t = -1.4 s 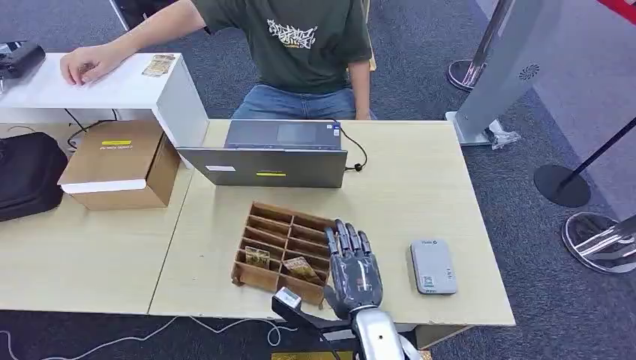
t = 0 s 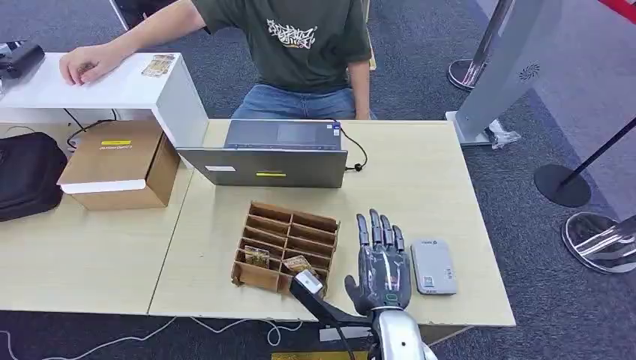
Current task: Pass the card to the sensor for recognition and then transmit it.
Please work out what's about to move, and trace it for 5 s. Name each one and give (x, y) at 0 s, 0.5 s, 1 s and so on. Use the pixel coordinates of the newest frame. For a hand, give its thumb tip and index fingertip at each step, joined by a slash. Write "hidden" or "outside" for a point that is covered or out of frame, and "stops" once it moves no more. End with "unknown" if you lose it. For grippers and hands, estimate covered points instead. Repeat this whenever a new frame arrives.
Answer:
robot hand: (349, 277)/(360, 215) (341, 291)/(343, 231) (345, 303)/(343, 241) (336, 303)/(334, 241) (316, 297)/(305, 237) (302, 290)/(289, 233) (300, 284)/(289, 229) (305, 281)/(295, 225) (306, 281)/(295, 226) (305, 283)/(293, 230) (304, 284)/(292, 233)

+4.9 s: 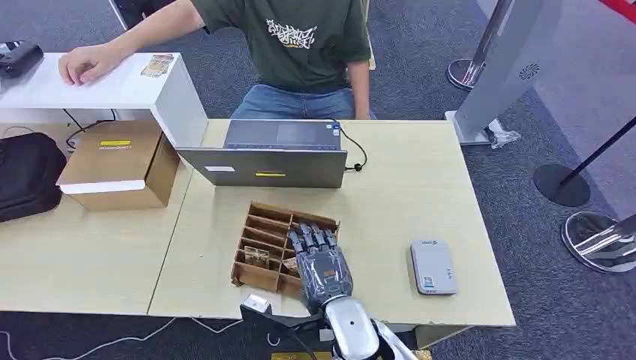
gold patterned card: (300, 268) (300, 268) (300, 268) (301, 271) (300, 273) (301, 268) (324, 244) (354, 222) (401, 202) (374, 160) (303, 99)
robot hand: (304, 284)/(292, 233) (304, 284)/(293, 237) (304, 283)/(295, 245) (304, 276)/(299, 267) (304, 278)/(299, 269) (307, 271)/(303, 260) (330, 243)/(325, 234) (361, 218)/(353, 210) (410, 200)/(398, 191) (389, 157)/(378, 150) (321, 94)/(312, 87)
human hand on the right: outside outside outside outside outside outside outside outside (355, 65)/(354, 75) (357, 80)/(357, 90) (310, 81)/(315, 92)

